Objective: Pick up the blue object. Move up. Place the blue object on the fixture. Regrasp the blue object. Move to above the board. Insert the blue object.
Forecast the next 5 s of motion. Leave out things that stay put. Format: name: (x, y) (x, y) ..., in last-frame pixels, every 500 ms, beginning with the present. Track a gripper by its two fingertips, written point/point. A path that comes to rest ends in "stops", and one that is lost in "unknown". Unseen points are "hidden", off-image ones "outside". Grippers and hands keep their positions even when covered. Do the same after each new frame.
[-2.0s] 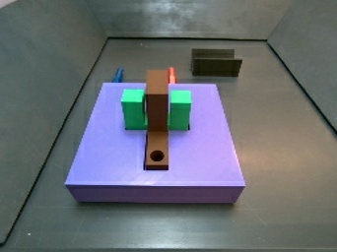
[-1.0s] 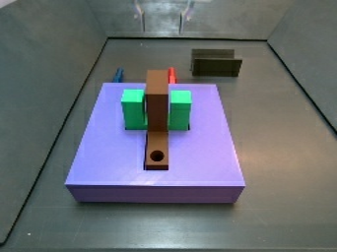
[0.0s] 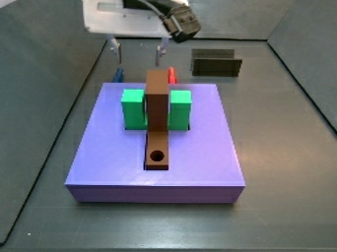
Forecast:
blue peg: (117, 80) (117, 80) (117, 80) (117, 80) (117, 80) (116, 81) (114, 82) (114, 82) (113, 81) (108, 63) (127, 53)
gripper: (156, 65)/(120, 63) (146, 72)/(110, 69) (139, 78)/(103, 77) (135, 85)/(101, 86) (133, 90)/(99, 90) (125, 90)/(103, 90) (120, 92)/(104, 92) (120, 93)/(104, 92) (119, 90)/(104, 90) (116, 71)/(99, 71) (136, 58)/(119, 58)

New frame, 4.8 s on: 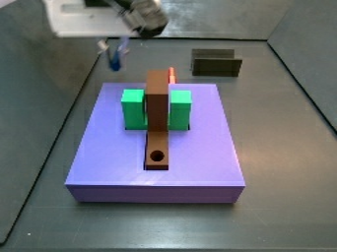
blue peg: (115, 60) (144, 43) (165, 37) (185, 35) (207, 36) (214, 41) (219, 47) (217, 53) stops
gripper: (124, 65)/(107, 65) (151, 47)/(134, 49) (175, 39)/(158, 42) (195, 36)/(178, 39) (214, 34)/(198, 37) (230, 33)/(214, 36) (226, 47)/(211, 50) (226, 51)/(211, 54) (229, 48)/(214, 50) (226, 49)/(211, 52) (235, 49)/(201, 55)

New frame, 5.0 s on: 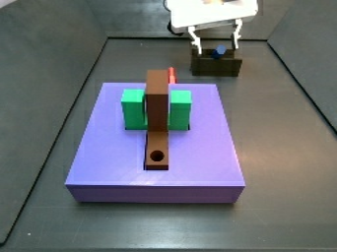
gripper: (235, 49)/(201, 55) (237, 46)/(203, 52) (263, 25)/(226, 33) (267, 22)/(230, 28) (262, 19)/(226, 21) (248, 17)/(213, 16) (244, 26)/(208, 26) (237, 42)/(203, 44) (234, 52)/(201, 54) (232, 53)/(199, 56) (231, 54)/(198, 56)

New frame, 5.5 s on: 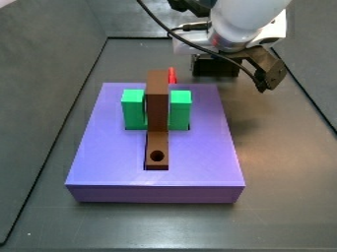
gripper: (230, 55)/(197, 57) (222, 55)/(207, 57) (223, 56)/(208, 58) (220, 57)/(205, 58) (228, 22)/(211, 23) outside outside outside outside outside outside

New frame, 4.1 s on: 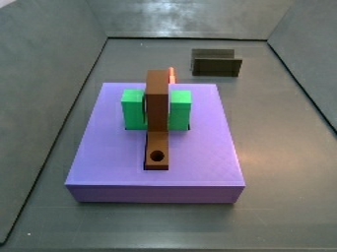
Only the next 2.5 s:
blue peg: hidden hidden hidden (161, 82) (159, 106) (158, 129)
gripper: outside outside outside (179, 76)/(141, 77) (172, 111)/(138, 111) (175, 126)/(142, 125)

